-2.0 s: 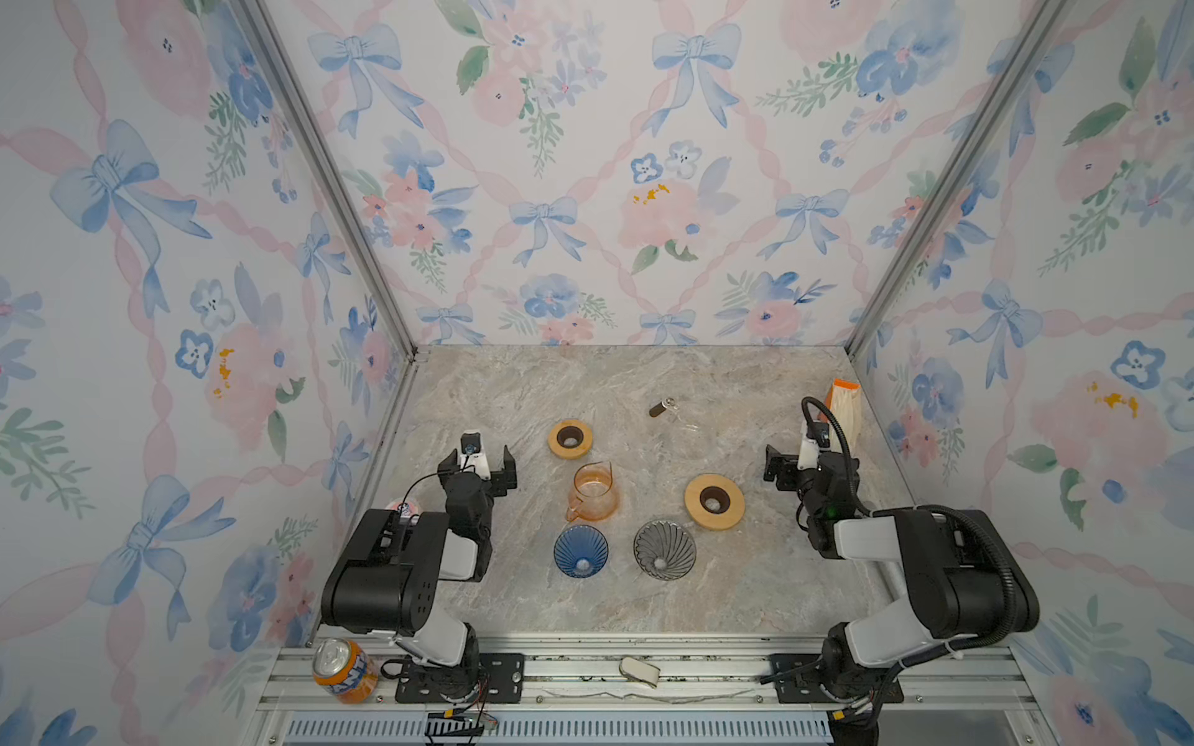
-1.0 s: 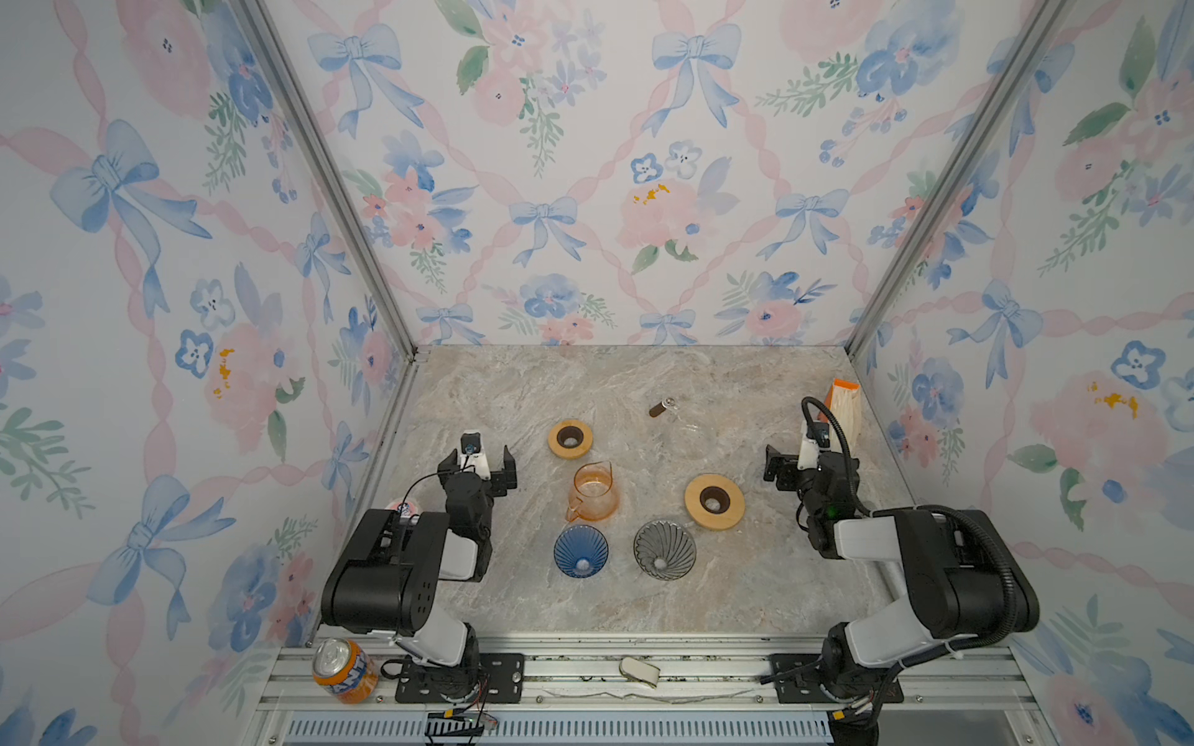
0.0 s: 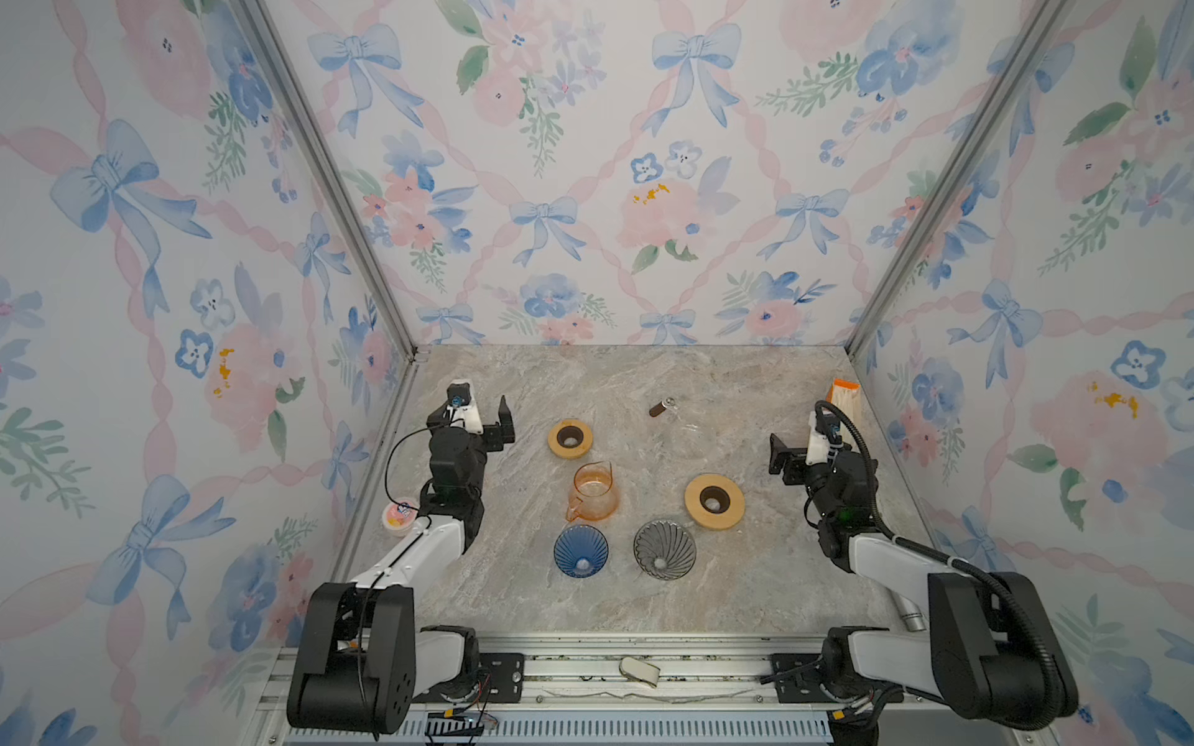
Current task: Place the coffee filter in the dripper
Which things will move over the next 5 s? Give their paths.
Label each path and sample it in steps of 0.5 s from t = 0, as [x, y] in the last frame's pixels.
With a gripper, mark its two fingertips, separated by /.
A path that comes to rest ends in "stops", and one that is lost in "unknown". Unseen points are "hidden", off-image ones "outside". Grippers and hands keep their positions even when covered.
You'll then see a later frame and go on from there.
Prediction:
small wooden ring holder: [569, 438] [569, 438] [569, 438] [569, 438] [570, 438] [572, 437] [574, 436] [578, 435] [581, 433] [583, 428] [585, 408]
robot's left gripper: [453, 403]/[503, 401] [476, 386]/[523, 384] [505, 415]/[545, 406] [530, 441]/[562, 427] [546, 456]/[566, 444] [554, 453]/[570, 443] [561, 449]/[574, 441] [563, 445]/[572, 440] [568, 435]/[574, 431] [571, 428]/[574, 426] [573, 409]/[576, 407]
robot's right gripper: [772, 437]/[817, 435] [770, 411]/[818, 407] [734, 406]/[778, 391] [718, 422]/[759, 405] [714, 423]/[753, 408] [714, 423]/[754, 407] [710, 428]/[750, 412] [708, 430]/[747, 414] [704, 430]/[742, 414] [699, 431]/[736, 414] [693, 428]/[729, 409]

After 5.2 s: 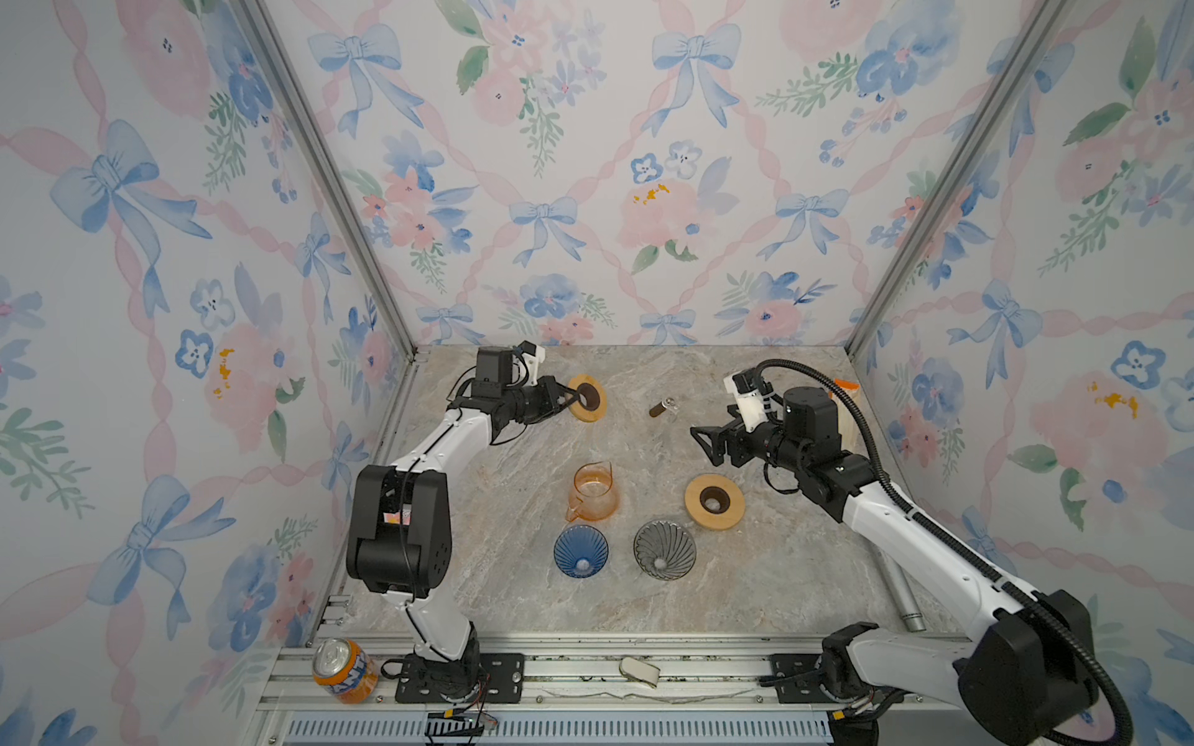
small wooden ring holder: [586, 397] [593, 405] [593, 441] [594, 460] [596, 467] stops
robot's left gripper: [574, 398]/[577, 397] [579, 405]/[582, 404] [578, 441]/[580, 440] [580, 471]/[582, 470] [582, 471]/[584, 469] [581, 471]/[583, 469] [581, 473]/[583, 472] [576, 479]/[579, 475] [569, 476]/[575, 470] [560, 471]/[566, 463] [551, 470]/[564, 458]
robot's right gripper: [691, 430]/[726, 410] [677, 442]/[707, 414] [671, 456]/[699, 427] [665, 462]/[692, 432] stops

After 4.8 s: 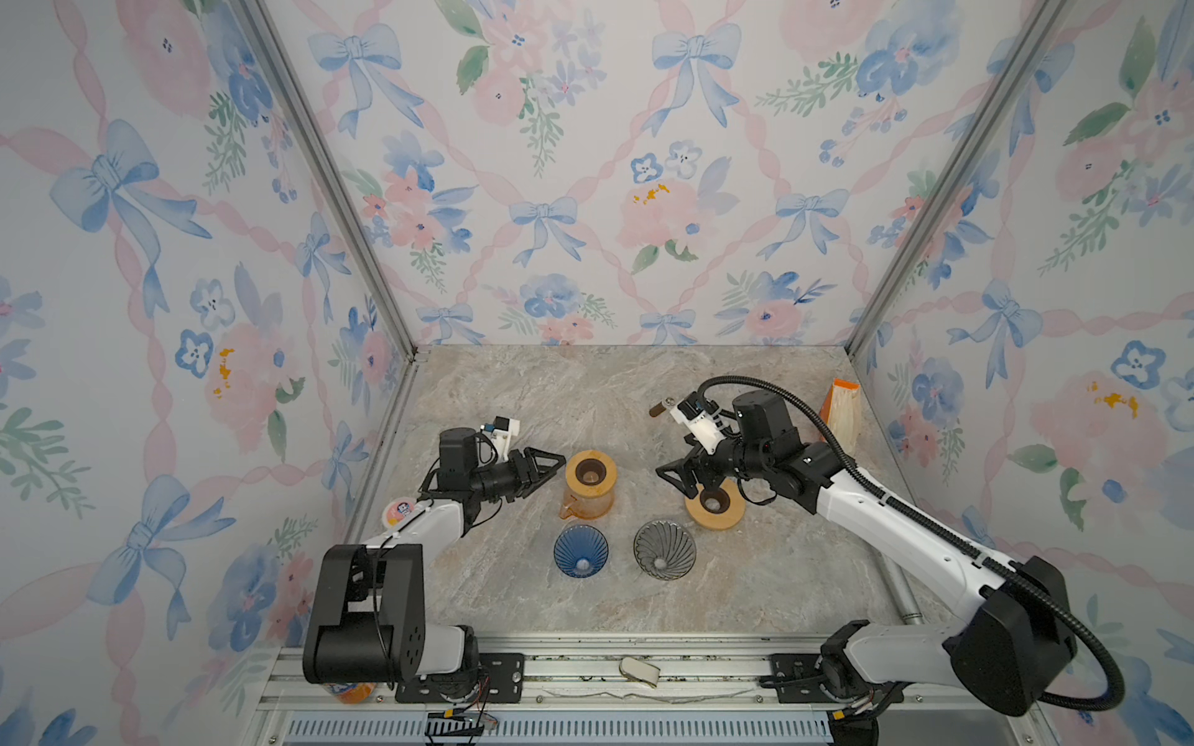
blue ribbed dripper: [580, 550] [580, 550] [580, 550] [580, 550] [580, 550] [580, 550] [579, 549] [578, 548] [578, 546] [582, 541] [586, 524]
robot's left gripper: [556, 472]/[564, 461] [544, 478]/[563, 467] [546, 514]/[569, 505] [550, 548]/[572, 537] [552, 557]/[572, 547] [550, 562]/[567, 554] [553, 559]/[564, 555] [557, 556]/[564, 553] [561, 553]/[563, 552] [567, 547]/[568, 547] [571, 527]/[573, 527]
robot's right gripper: [658, 472]/[684, 441] [659, 467]/[687, 435] [656, 479]/[682, 446] [657, 501]/[683, 462] stops

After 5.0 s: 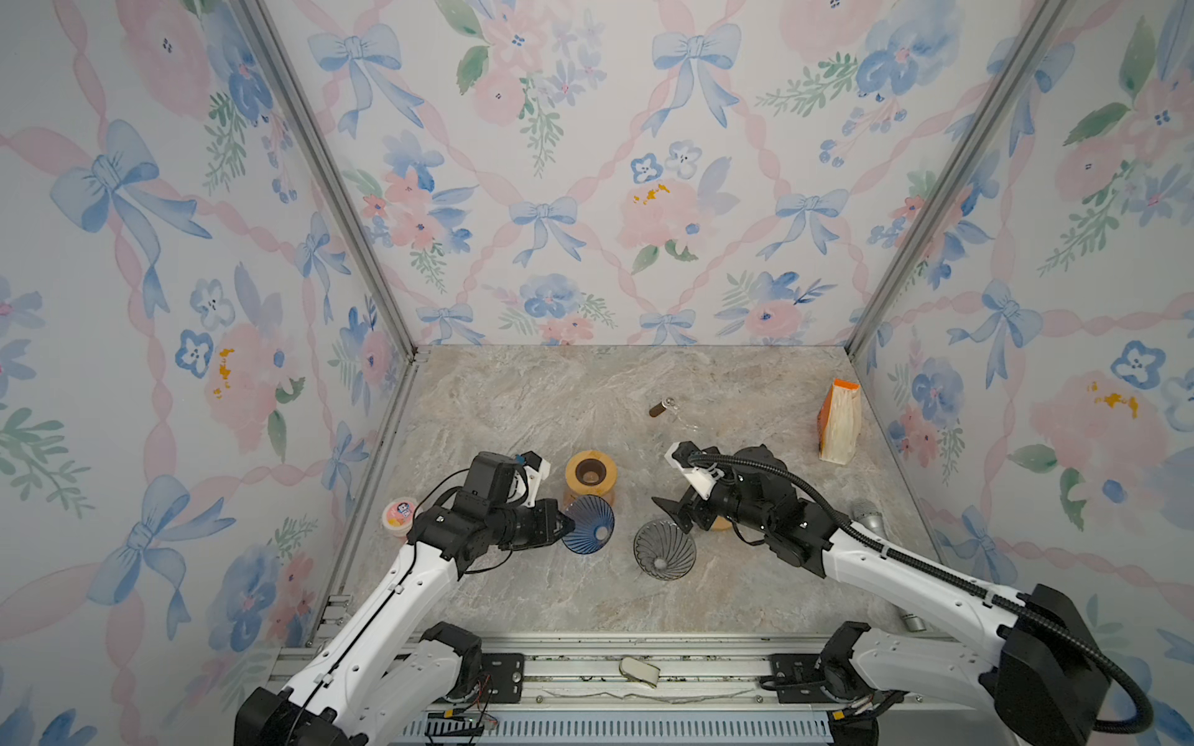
blue ribbed dripper: [586, 524] [591, 483] [588, 460] stops
robot's left gripper: [571, 527]/[573, 527] [573, 484]/[575, 484] [571, 460]/[572, 460] [572, 453]/[573, 452] [570, 456]/[572, 456] [570, 460]/[571, 460] [570, 454]/[575, 453] [561, 445]/[577, 443] stops
robot's right gripper: [654, 499]/[681, 459] [663, 480]/[697, 445] [666, 477]/[701, 444] [666, 483]/[700, 451] [664, 483]/[698, 451] [662, 482]/[695, 452] [654, 463]/[686, 438] [643, 447]/[676, 425] [626, 428]/[651, 415] [616, 454]/[633, 443] [613, 452]/[628, 445]

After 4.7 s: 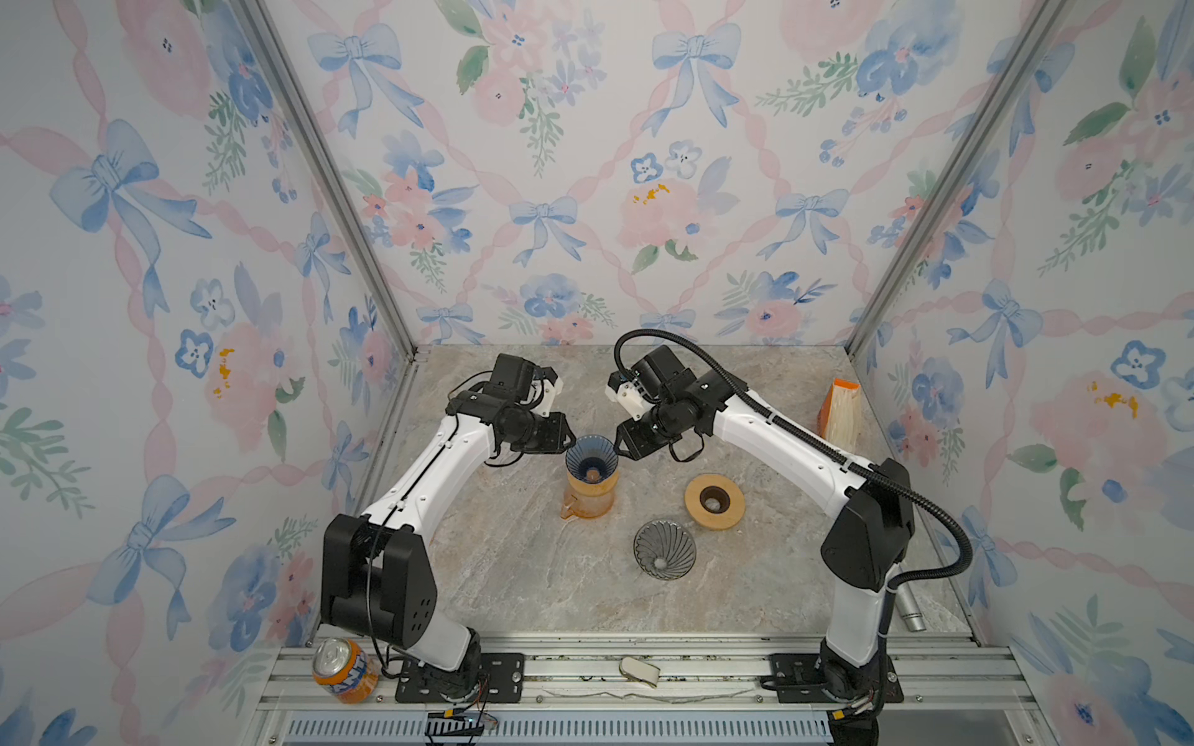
robot's left gripper: [564, 443]/[575, 442] [567, 445]/[576, 445] [571, 448]/[577, 448] [572, 447]/[576, 447] [572, 451]/[575, 451] [574, 452]/[575, 452] [576, 451]/[578, 451] [575, 450]/[577, 450] [570, 438]/[580, 438] [564, 424]/[589, 423] [562, 402]/[599, 404]
robot's right gripper: [615, 451]/[628, 444] [611, 456]/[625, 449] [611, 455]/[620, 451] [610, 454]/[616, 451] [607, 452]/[611, 451] [606, 451]/[611, 450] [610, 451]/[613, 451] [608, 451]/[613, 450] [603, 452]/[614, 451] [600, 441]/[622, 436] [630, 408]/[656, 400]

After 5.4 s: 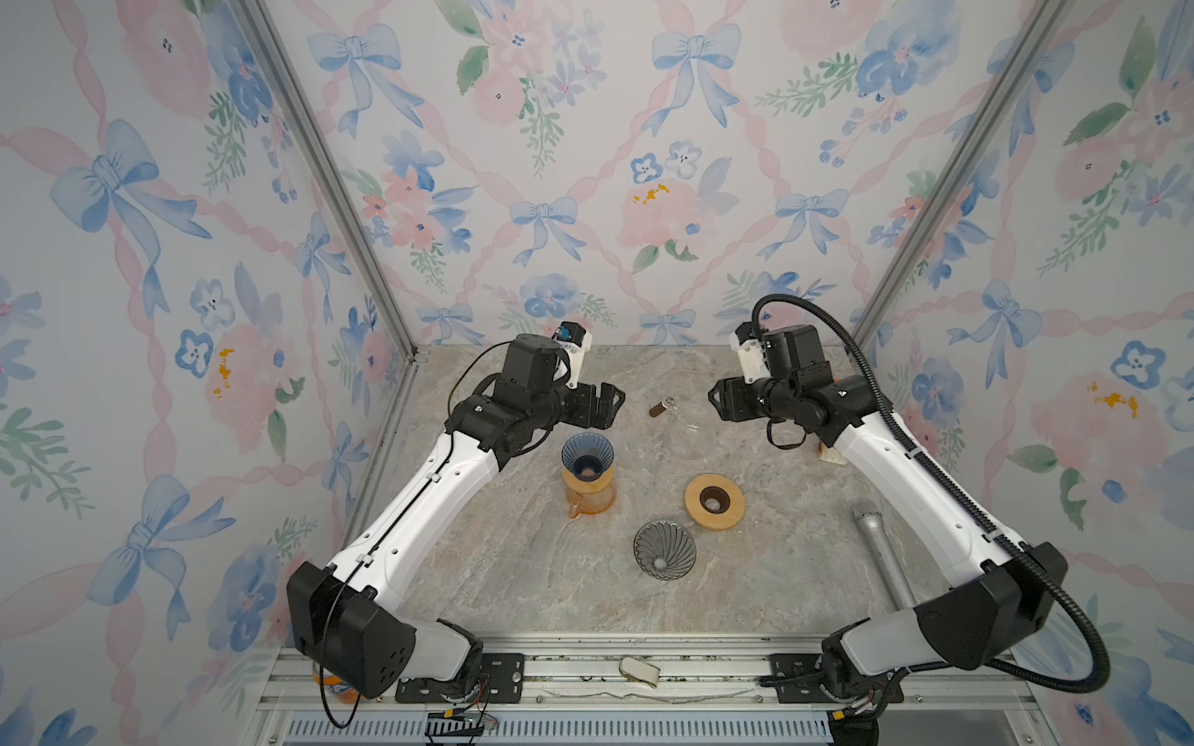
robot's left gripper: [577, 387]/[622, 397] [597, 402]/[642, 418] [604, 404]/[648, 421] [614, 411]/[655, 427] [622, 413]/[663, 428] [629, 410]/[669, 425] stops
robot's right gripper: [710, 395]/[739, 390] [806, 408]/[828, 411] [848, 424]/[860, 429] [842, 443]/[855, 449] stops

